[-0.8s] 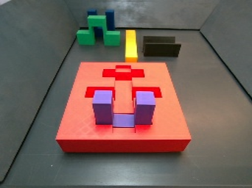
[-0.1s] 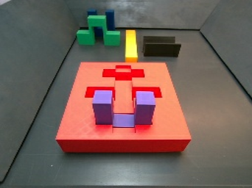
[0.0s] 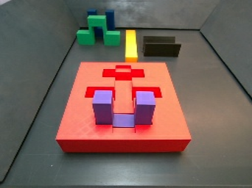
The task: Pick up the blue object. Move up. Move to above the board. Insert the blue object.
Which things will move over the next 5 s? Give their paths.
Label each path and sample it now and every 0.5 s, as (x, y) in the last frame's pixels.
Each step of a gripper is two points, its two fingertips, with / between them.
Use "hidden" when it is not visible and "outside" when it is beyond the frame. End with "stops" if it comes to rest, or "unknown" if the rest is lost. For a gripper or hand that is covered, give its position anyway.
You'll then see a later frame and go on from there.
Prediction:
gripper: outside (130, 6)/(109, 5) (126, 8)/(105, 6) (122, 10)/(101, 8) (121, 14)/(100, 12) (120, 17)/(100, 15) (121, 19)/(100, 17) (121, 19)/(101, 17) (121, 19)/(101, 17) (116, 18)/(107, 17) (117, 17)/(108, 16)

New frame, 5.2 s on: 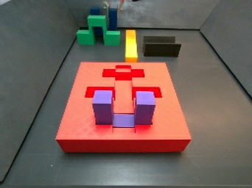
blue U-shaped block: (104, 22) hidden hidden hidden hidden hidden hidden hidden hidden (122, 25) (127, 41)
gripper: (118, 17)/(108, 16) (118, 19)/(108, 18) (117, 6)/(107, 6) outside outside outside outside outside outside (150, 13)/(131, 13) (153, 32)/(135, 32)

